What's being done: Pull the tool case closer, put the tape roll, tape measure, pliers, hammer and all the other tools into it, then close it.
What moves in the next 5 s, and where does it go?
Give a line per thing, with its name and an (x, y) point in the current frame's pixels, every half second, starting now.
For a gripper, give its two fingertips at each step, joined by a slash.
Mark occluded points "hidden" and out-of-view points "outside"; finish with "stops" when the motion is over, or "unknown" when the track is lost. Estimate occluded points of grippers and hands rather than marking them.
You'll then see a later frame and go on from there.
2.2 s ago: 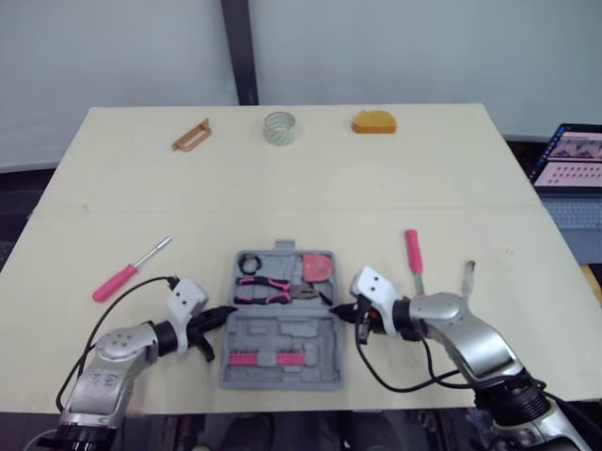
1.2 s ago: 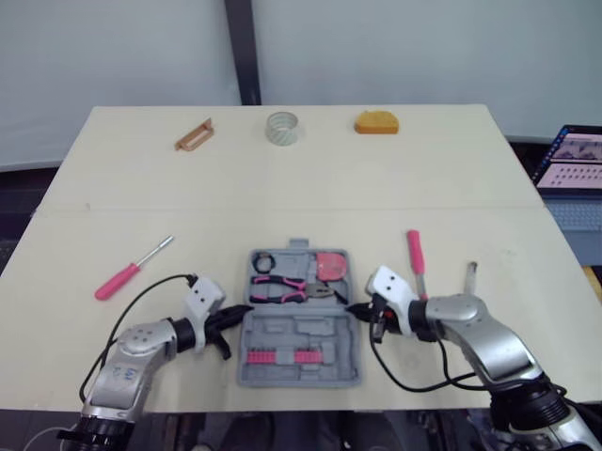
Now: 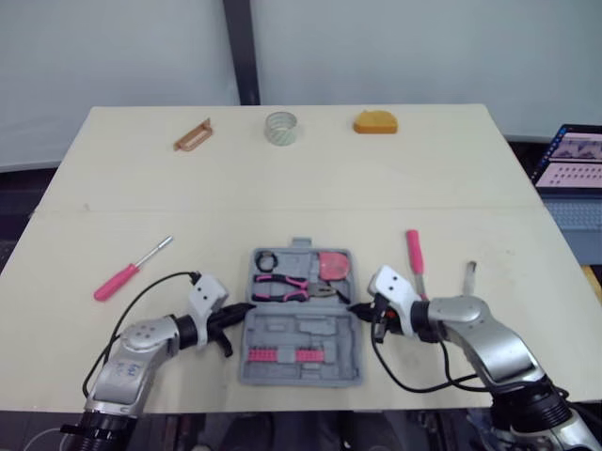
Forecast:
left gripper: (254, 304)/(257, 306) (254, 304)/(257, 306) (254, 305)/(256, 307) (253, 305)/(256, 307) (253, 305)/(256, 307) (253, 304)/(256, 306) (253, 306)/(256, 308) (254, 305)/(256, 307) (245, 305)/(248, 307) (209, 303)/(218, 308) (98, 295)/(134, 309)
right gripper: (346, 309)/(349, 307) (346, 309)/(349, 307) (346, 309)/(348, 307) (345, 309)/(348, 307) (344, 308)/(347, 306) (344, 306)/(347, 304) (345, 307)/(348, 305) (346, 307)/(349, 305) (352, 307)/(355, 305) (378, 307)/(384, 300) (457, 308)/(478, 285)

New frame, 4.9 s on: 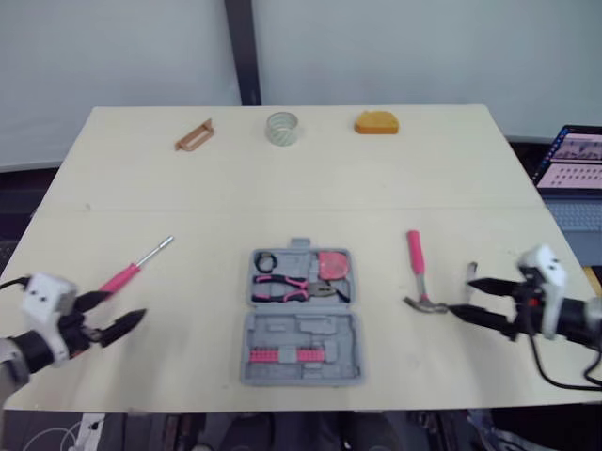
left gripper: (113, 292)/(148, 309) (38, 305)/(79, 311) (41, 309)/(82, 314) (50, 307)/(92, 314) (83, 294)/(122, 305) (129, 275)/(165, 291) (277, 244)/(297, 282) (344, 235)/(358, 276) (356, 245)/(367, 289) (361, 248)/(371, 294) (362, 246)/(373, 293)
right gripper: (447, 307)/(467, 283) (498, 312)/(523, 296) (494, 309)/(519, 293) (489, 308)/(513, 291) (462, 298)/(485, 278) (422, 283)/(442, 257) (443, 273)/(477, 266) (458, 280)/(492, 282) (454, 286)/(487, 291) (450, 285)/(482, 291) (452, 285)/(475, 289)

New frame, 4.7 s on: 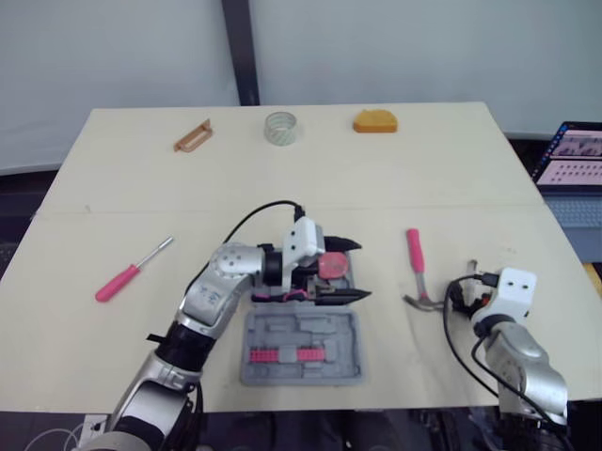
clear tester screwdriver: (469, 288) (467, 285) (465, 279) (468, 255) (342, 269) (306, 308) (290, 317) (286, 318) (282, 319) (277, 317) (277, 321)
left gripper: (362, 247)/(373, 293) (362, 246)/(373, 292) (358, 244)/(368, 290) (338, 237)/(348, 281) (233, 290)/(243, 339) (205, 318)/(224, 364) (199, 322)/(223, 364) stops
right gripper: (450, 284)/(480, 290) (454, 285)/(472, 288) (458, 282)/(468, 281) (465, 258)/(473, 256) (345, 273)/(349, 266) (307, 312)/(310, 304) (293, 321)/(295, 313) (288, 321)/(290, 314) (283, 321)/(285, 315) (279, 320)/(281, 313) (278, 325)/(280, 318)

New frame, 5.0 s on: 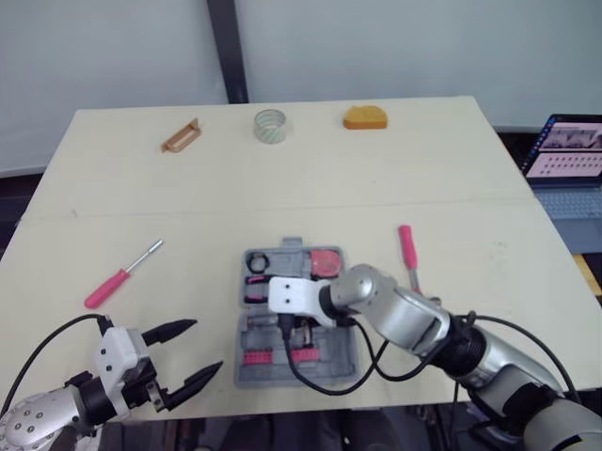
left gripper: (198, 321)/(223, 361) (198, 321)/(223, 361) (198, 321)/(223, 360) (198, 320)/(224, 360) (199, 318)/(226, 357) (201, 314)/(227, 354) (203, 311)/(229, 350) stops
right gripper: (278, 325)/(280, 318) (277, 327)/(279, 318) (272, 325)/(274, 318) (271, 323)/(273, 318) (271, 318)/(273, 313) (271, 312)/(273, 308) (271, 306)/(273, 303) (273, 310)/(275, 306) (276, 313)/(278, 309) (278, 316)/(280, 312) (278, 318)/(280, 314)

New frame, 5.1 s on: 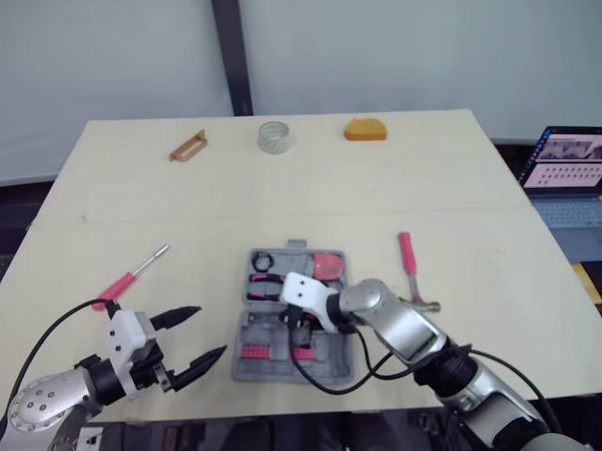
left gripper: (201, 307)/(227, 346) (203, 304)/(229, 342) (206, 301)/(231, 338) (205, 300)/(230, 337) (206, 302)/(231, 340) (207, 304)/(231, 342) (208, 304)/(232, 342) (208, 304)/(233, 343) (210, 304)/(234, 342) (191, 289)/(219, 318) (92, 296)/(133, 305)
right gripper: (278, 319)/(280, 315) (277, 319)/(278, 315) (272, 294)/(274, 290) (274, 316)/(276, 312) (275, 320)/(277, 316) (276, 319)/(278, 316) (276, 319)/(278, 315) (277, 319)/(279, 315) (277, 320)/(278, 317) (336, 287)/(344, 272) (439, 287)/(466, 274)

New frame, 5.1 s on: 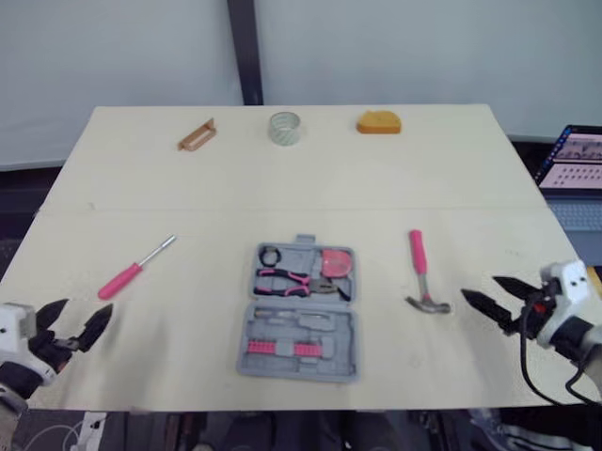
pink-handled hammer: (422, 273) (422, 273) (422, 273) (420, 272) (419, 272) (419, 271) (420, 271) (378, 276) (338, 294) (323, 316) (311, 323)
left gripper: (69, 299)/(113, 303) (111, 278)/(152, 291) (154, 258)/(191, 279) (229, 249)/(255, 284) (281, 245)/(299, 290) (285, 242)/(301, 289) (285, 240)/(301, 287) (243, 283)/(263, 329) (206, 329)/(230, 374) (200, 341)/(225, 386) (199, 339)/(226, 384)
right gripper: (461, 289)/(492, 277) (442, 286)/(474, 275) (422, 283)/(456, 272) (416, 281)/(447, 274) (414, 283)/(441, 281) (415, 289)/(437, 287) (419, 289)/(430, 286) (388, 290)/(395, 284) (357, 303)/(361, 295) (339, 322)/(342, 314) (328, 328)/(330, 319)

